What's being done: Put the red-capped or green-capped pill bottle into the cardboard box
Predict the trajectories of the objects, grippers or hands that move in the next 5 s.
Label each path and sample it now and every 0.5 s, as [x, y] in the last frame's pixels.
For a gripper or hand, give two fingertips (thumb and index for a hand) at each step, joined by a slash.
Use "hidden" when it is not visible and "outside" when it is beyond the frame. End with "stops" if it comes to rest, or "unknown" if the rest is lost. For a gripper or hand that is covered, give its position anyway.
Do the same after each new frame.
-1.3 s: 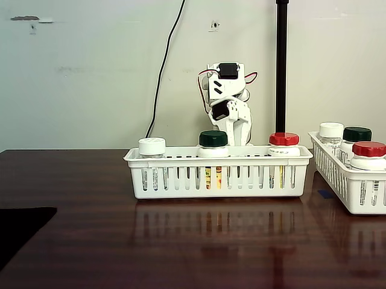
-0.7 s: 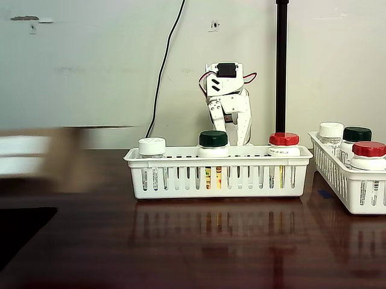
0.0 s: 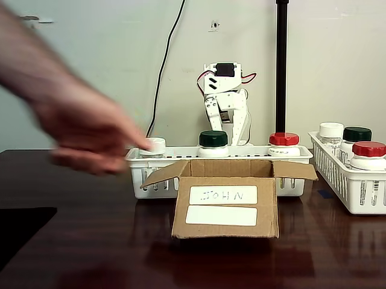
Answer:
red-capped pill bottle: [283, 163] [283, 163] [283, 163] [283, 163] [280, 163] [273, 162] [261, 160] [263, 161] [269, 162] [270, 143] [268, 116]
green-capped pill bottle: [355, 157] [355, 157] [355, 157] [355, 157] [355, 157] [355, 157] [363, 135] [331, 61] [206, 36] [145, 76] [180, 115]
white robot gripper: [222, 151]/[235, 151] [225, 115]/[249, 114] [260, 117]/[288, 116] [273, 132]/[302, 130] [268, 141]/[299, 139] [258, 146]/[290, 144] [245, 142]/[278, 139] [247, 145]/[280, 142] [255, 154]/[287, 151] [258, 134]/[290, 131] [254, 104]/[285, 102]
human hand: [151, 148]/[125, 167] outside outside [66, 6]/[25, 43] [214, 42]/[202, 58] [362, 94]/[378, 90] [371, 117]/[379, 111] [380, 83]/[385, 69] outside [140, 52]/[158, 48] [176, 92]/[192, 83]

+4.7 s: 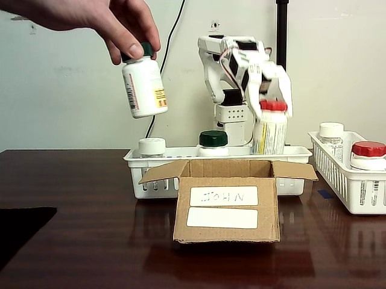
cardboard box labeled JOHN: [227, 201] [227, 201] [222, 201] [218, 201] [217, 201] [217, 201] [219, 201] [222, 201] [204, 199] [68, 184] [12, 188]
red-capped pill bottle: [270, 130] [266, 107] [256, 117] [247, 127] [243, 149] [241, 174] [242, 184] [244, 184] [230, 182] [112, 164] hidden
green-capped pill bottle: [144, 80] [204, 138] [200, 156] [196, 173] [195, 177] [195, 177] [197, 177] [199, 177] [185, 176] [71, 158] hidden
white robot gripper: [259, 119]/[290, 117] [251, 94]/[282, 93] [239, 103]/[273, 102] [227, 112]/[264, 111] [226, 123]/[265, 122] [228, 134]/[268, 134] [228, 128]/[259, 128] [228, 110]/[241, 110] [226, 125]/[234, 126] [227, 154]/[237, 153] [234, 156]/[246, 155]
human hand: [139, 57]/[157, 49] [200, 116]/[215, 106] outside outside outside outside outside [167, 167]/[159, 180] [150, 164]/[139, 178] [22, 147]/[8, 163] outside

